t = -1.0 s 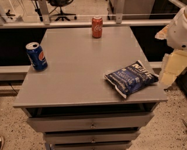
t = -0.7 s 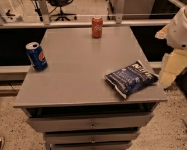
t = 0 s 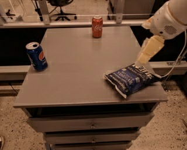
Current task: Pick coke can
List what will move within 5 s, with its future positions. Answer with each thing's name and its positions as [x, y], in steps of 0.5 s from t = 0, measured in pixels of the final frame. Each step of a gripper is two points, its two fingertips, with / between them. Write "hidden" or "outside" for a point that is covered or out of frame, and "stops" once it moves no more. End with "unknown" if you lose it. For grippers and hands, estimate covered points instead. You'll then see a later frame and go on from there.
robot gripper: [138, 64]/[143, 25] [123, 57]/[132, 28] [117, 55]/[128, 29] [114, 53]/[127, 29] [109, 47]/[124, 26] [104, 41]/[121, 23] [98, 37]/[117, 21] [94, 34]/[113, 20] [91, 31]/[107, 20] [91, 27]/[101, 21] [92, 25]/[100, 19]

